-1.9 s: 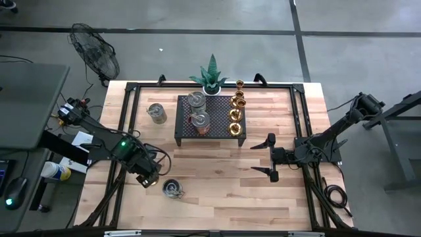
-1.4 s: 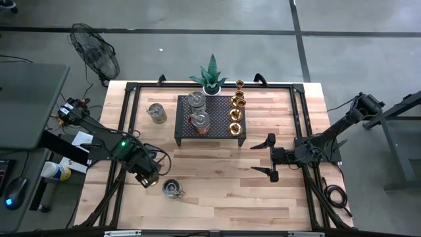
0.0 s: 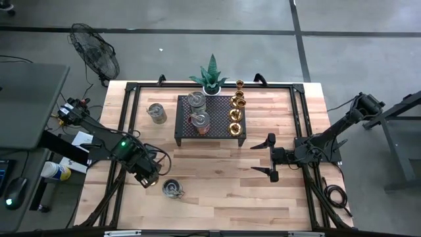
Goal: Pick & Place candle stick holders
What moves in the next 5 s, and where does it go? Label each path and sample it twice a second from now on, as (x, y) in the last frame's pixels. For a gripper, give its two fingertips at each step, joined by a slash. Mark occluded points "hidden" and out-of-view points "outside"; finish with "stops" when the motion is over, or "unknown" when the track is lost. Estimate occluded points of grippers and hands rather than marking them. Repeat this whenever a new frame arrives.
gold candlestick holder: (147, 175) (147, 174) (148, 171) (154, 167) (161, 165) (162, 164) (163, 164) (164, 163) (167, 163) (170, 163) (171, 163)
robot's left gripper: (139, 170)/(143, 175) (137, 169)/(141, 174) (138, 164)/(143, 169) (141, 163)/(145, 168) (145, 160)/(149, 165) (151, 155)/(155, 161) (153, 155)/(156, 161) (157, 154)/(160, 160) (159, 155)/(162, 161) (163, 155)/(164, 162) (164, 155)/(165, 162)
robot's right gripper: (251, 167)/(250, 149) (251, 167)/(250, 149) (250, 160)/(251, 143) stops

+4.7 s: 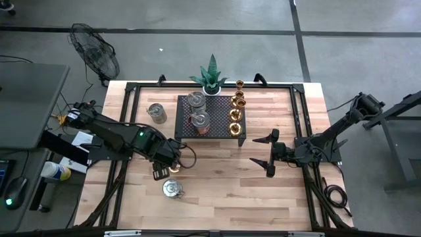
robot's left gripper: (164, 155)/(165, 162) (164, 155)/(165, 161) (168, 150)/(170, 161) (164, 146)/(166, 159) (163, 153)/(166, 164) (171, 153)/(174, 164) (172, 153)/(174, 162) (172, 153)/(174, 160) (173, 153)/(175, 161) (176, 155)/(178, 162) (176, 154)/(178, 159)

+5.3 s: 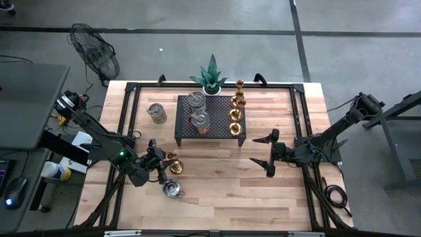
gold candlestick holder: (173, 162) (173, 162) (170, 155) (172, 130) (179, 96) (198, 78) (214, 82) (220, 88) (222, 90) stops
robot's left gripper: (177, 155)/(178, 158) (178, 156)/(179, 157) (176, 149)/(177, 150) (174, 117)/(175, 119) (181, 84)/(182, 85) (203, 66)/(203, 68) (220, 73)/(220, 75) (227, 83)/(227, 84) (230, 84)/(230, 86) stops

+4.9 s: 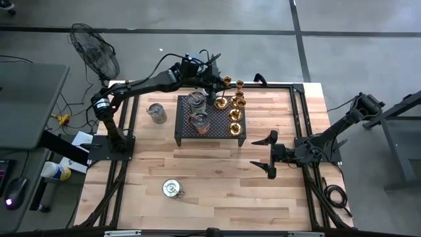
robot's left gripper: (231, 85)/(231, 86) (230, 86)/(230, 87) (230, 85)/(230, 88) (229, 81)/(230, 89) (225, 76)/(226, 86) (215, 70)/(215, 82) (172, 90)/(172, 109) (153, 113)/(155, 131) (155, 133)/(158, 152) (161, 143)/(163, 164) (155, 161)/(150, 180)

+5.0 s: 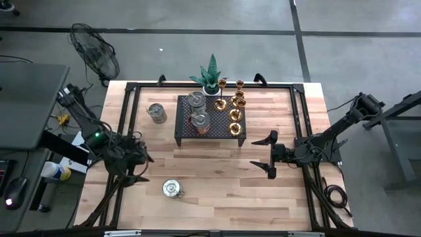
clear glass jar with silver lid: (173, 189) (173, 189) (173, 189) (173, 189) (173, 189) (173, 191) (174, 191) (175, 189) (174, 181) (171, 164) (175, 136)
robot's left gripper: (155, 161)/(150, 180) (163, 171)/(156, 188) (167, 178)/(158, 195) (170, 177)/(163, 195) (174, 180)/(165, 197) (178, 184)/(171, 202) (184, 185)/(177, 203) (184, 185)/(179, 201) (184, 179)/(181, 196) (177, 156)/(178, 173) (177, 120)/(186, 135)

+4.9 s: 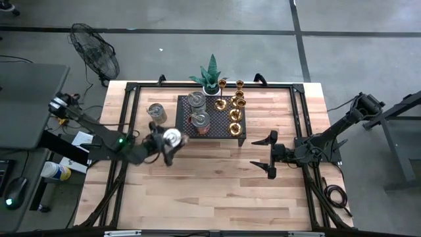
clear glass jar with silver lid: (174, 139) (178, 125) (182, 121) (187, 123) (191, 123) (192, 119) (196, 120) (198, 121) stops
reddish glass jar with silver lid: (201, 122) (201, 122) (203, 122) (206, 121) (209, 121) (211, 118) (214, 117) stops
robot's left gripper: (177, 127)/(184, 143) (174, 108)/(185, 119) (182, 111)/(192, 123) (188, 115)/(198, 127) (192, 115)/(202, 126) (193, 109)/(203, 120) (198, 112)/(207, 124) stops

